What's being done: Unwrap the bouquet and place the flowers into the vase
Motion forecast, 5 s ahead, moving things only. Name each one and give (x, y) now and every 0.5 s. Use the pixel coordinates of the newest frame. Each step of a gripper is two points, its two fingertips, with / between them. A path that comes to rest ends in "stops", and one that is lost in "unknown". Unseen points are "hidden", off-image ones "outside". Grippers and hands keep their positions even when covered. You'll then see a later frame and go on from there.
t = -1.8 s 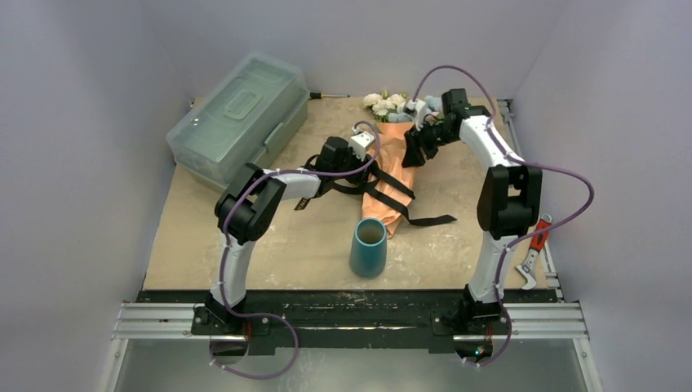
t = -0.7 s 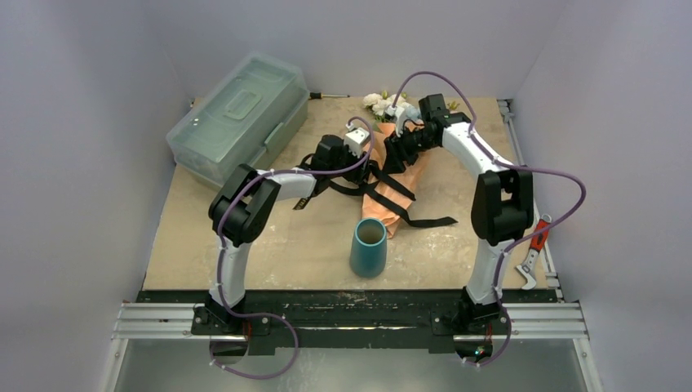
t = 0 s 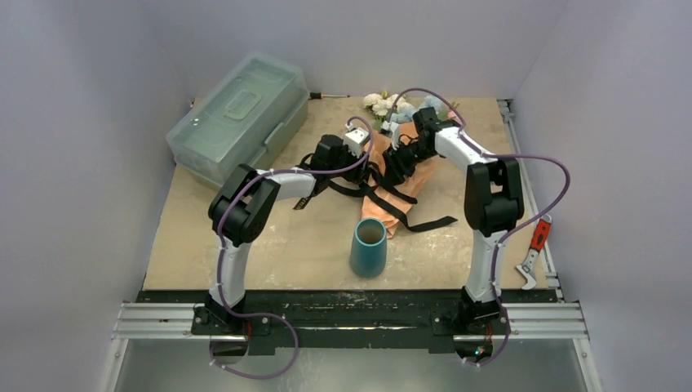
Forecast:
black ribbon with gold lettering: (368, 188) (368, 188) (359, 179) (358, 182) (357, 185) (356, 187) (356, 187) (357, 184) (363, 185) (371, 192) (379, 198)
robot's left gripper: (360, 165)/(369, 171) (359, 165)/(368, 171) (350, 163)/(359, 168) (350, 164)/(359, 169) (352, 164)/(361, 169) (354, 165)/(363, 170) (355, 165)/(364, 169) (353, 163)/(362, 167) (345, 163)/(355, 168) (333, 159)/(343, 163) (333, 160)/(341, 163)
robot's right gripper: (382, 186)/(386, 180) (385, 179)/(385, 179) (420, 169)/(420, 169) (433, 183)/(439, 175) (394, 144)/(402, 129) (372, 169)/(377, 159) (370, 186)/(376, 178) (373, 190)/(373, 190) (417, 169)/(417, 169) (466, 168)/(466, 168) (462, 170)/(481, 165)

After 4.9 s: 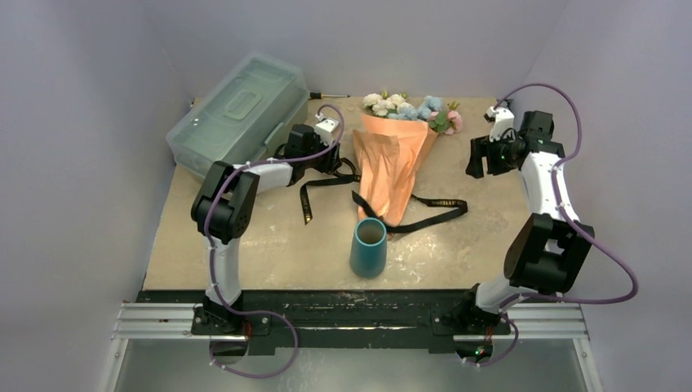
black ribbon with gold lettering: (378, 197) (381, 204) (381, 204) (379, 202) (375, 198) (365, 181) (343, 139) (329, 118) (323, 153) (328, 184) (319, 203)
orange and beige wrapping paper: (390, 168) (388, 168) (385, 170) (384, 173) (384, 176) (383, 177) (385, 177) (385, 177) (379, 177) (369, 179) (366, 182)
robot's left gripper: (333, 159)/(341, 163) (333, 159)/(344, 166) (332, 155)/(345, 161) (336, 163)/(337, 164) (329, 140)/(329, 140) (321, 103)/(321, 103) (297, 31)/(297, 31) outside (250, 22)/(250, 22) (271, 148)/(271, 148) (279, 175)/(285, 188)
robot's right gripper: (465, 171)/(485, 166) (413, 178)/(426, 170) (400, 165)/(419, 163) (404, 168)/(418, 167) (409, 169)/(418, 168) stops

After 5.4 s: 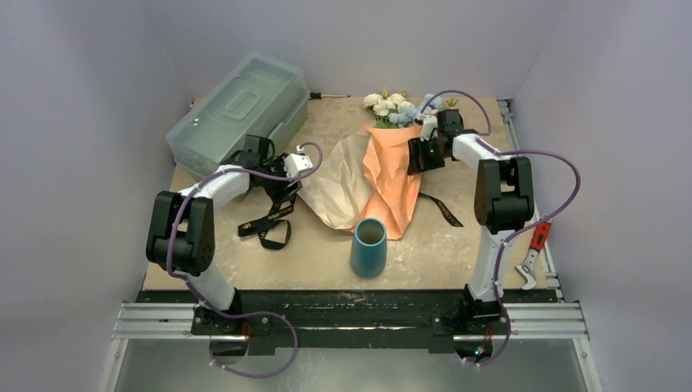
black ribbon with gold lettering: (319, 203) (319, 203) (317, 201) (294, 188) (270, 163) (248, 151) (255, 185) (256, 198) (257, 206) stops
robot's left gripper: (286, 184)/(293, 199) (291, 177)/(299, 190) (295, 178)/(295, 179) (271, 137)/(271, 137) (250, 68)/(250, 68) (214, 66)/(214, 66) (232, 153)/(232, 153) (241, 195)/(253, 206) (264, 158)/(281, 172) (334, 148)/(352, 157) (371, 147)/(372, 148)
robot's right gripper: (408, 172)/(421, 170) (408, 172)/(421, 170) (409, 172)/(421, 170) (409, 172)/(421, 170) (409, 173)/(421, 170) (410, 174)/(421, 170) (410, 175)/(422, 171) (411, 169)/(425, 164) (406, 150)/(425, 141) (393, 138)/(414, 128) (399, 129)/(423, 120)

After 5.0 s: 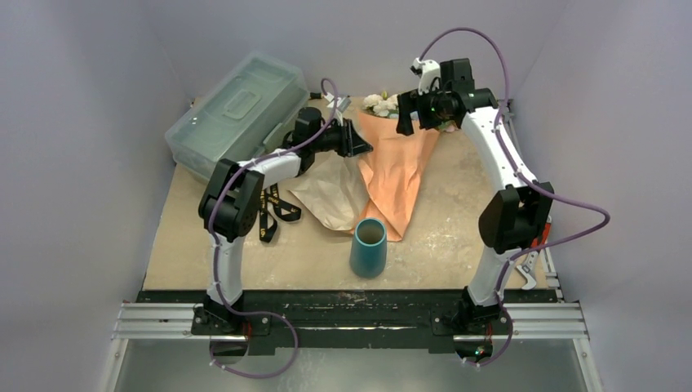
orange and beige wrapping paper: (369, 175) (369, 179) (371, 180) (385, 182) (400, 189) (401, 189) (401, 189) (399, 184) (398, 180) stops
robot's left gripper: (371, 147)/(373, 148) (395, 153)/(396, 153) (404, 152)/(407, 155) (363, 126)/(376, 136) (329, 146)/(349, 159) (332, 140)/(351, 151) (342, 151)/(350, 154) (349, 146)/(349, 146) (350, 134)/(350, 134) (350, 125)/(350, 125) (334, 117)/(350, 124)
robot's right gripper: (399, 129)/(423, 120) (402, 119)/(428, 113) (417, 123)/(417, 123) (500, 143)/(500, 143) (517, 191)/(525, 186) (503, 170)/(527, 157) (471, 178)/(490, 169) (462, 189)/(478, 182) (445, 180)/(460, 174) (417, 172)/(431, 168) (395, 174)/(402, 173)

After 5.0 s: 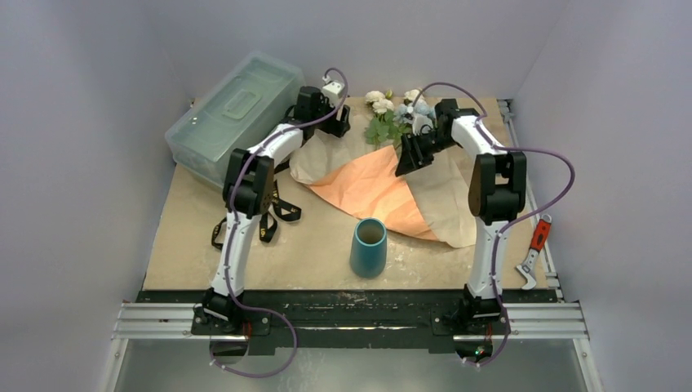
bunch of white, blue and pink flowers: (407, 123) (407, 123) (407, 123) (408, 124) (409, 125) (409, 125) (410, 123) (412, 123) (414, 123) (416, 122) (422, 123)
robot's left gripper: (334, 119)/(350, 126) (335, 116)/(350, 127) (319, 161)/(332, 177) (308, 168)/(313, 185) (313, 177)/(314, 182) (314, 176)/(315, 180) (317, 170)/(317, 173) (320, 167)/(321, 169) (321, 165)/(322, 167) (326, 158)/(327, 160) (327, 149)/(327, 150)
robot's right gripper: (396, 174)/(403, 172) (385, 184)/(385, 184) (380, 195)/(382, 193) (405, 181)/(412, 176) (441, 167)/(456, 164) (442, 156)/(455, 154) (439, 160)/(446, 159) (442, 158)/(450, 157) (448, 153)/(457, 152) (449, 156)/(449, 156) (457, 156)/(457, 156)

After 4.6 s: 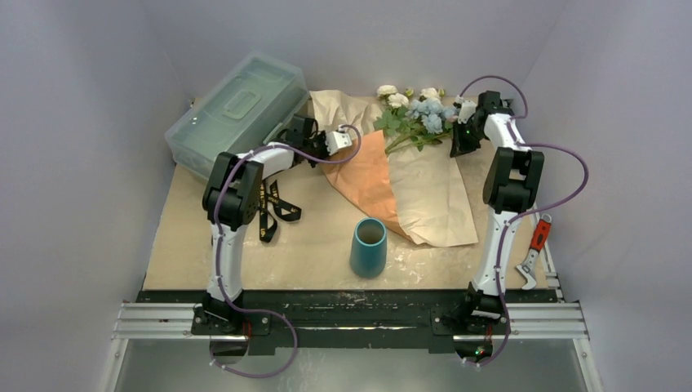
orange and beige wrapping paper: (398, 169) (398, 170) (398, 171) (398, 171) (397, 171) (396, 171) (395, 169) (394, 165) (392, 172) (388, 174) (385, 177)
bunch of white, blue and pink flowers: (416, 121) (425, 124) (428, 125) stops
robot's left gripper: (329, 155)/(329, 157) (321, 144)/(324, 151) (309, 129)/(320, 148) (305, 134)/(319, 150) (298, 122)/(316, 136) (294, 130)/(312, 143) (294, 133)/(312, 146) (299, 129)/(314, 141) (305, 125)/(322, 138) (328, 148)/(336, 157) (313, 197)/(317, 206)
robot's right gripper: (451, 155)/(451, 155) (456, 159)/(458, 159) (447, 141)/(459, 138) (406, 172)/(410, 171) (372, 189)/(377, 185) (359, 200)/(366, 192) (359, 188)/(363, 173) (354, 205)/(357, 195) (356, 198)/(355, 184) (361, 191)/(363, 181) (384, 142)/(396, 142)

